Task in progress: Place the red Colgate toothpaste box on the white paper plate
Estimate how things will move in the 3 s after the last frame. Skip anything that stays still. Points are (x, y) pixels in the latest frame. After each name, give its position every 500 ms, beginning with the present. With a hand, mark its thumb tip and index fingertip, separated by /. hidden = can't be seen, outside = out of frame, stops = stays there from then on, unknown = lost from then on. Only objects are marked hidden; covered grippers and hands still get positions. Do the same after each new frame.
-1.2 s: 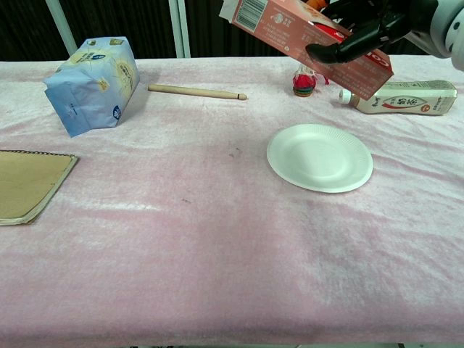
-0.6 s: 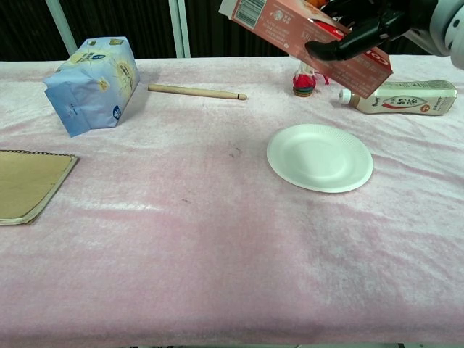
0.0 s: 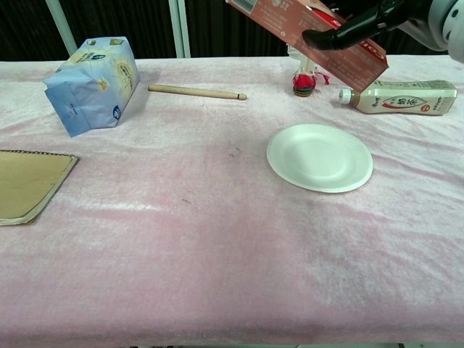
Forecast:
red Colgate toothpaste box: (310, 27) (334, 0) (357, 0) (364, 49) (348, 107) (332, 135) (326, 153)
robot hand: (303, 35)/(306, 0) (335, 0)/(341, 0) (358, 0)/(366, 0) (359, 53)/(366, 32) (340, 116)/(344, 81) (335, 133)/(335, 87) (346, 133)/(343, 66)

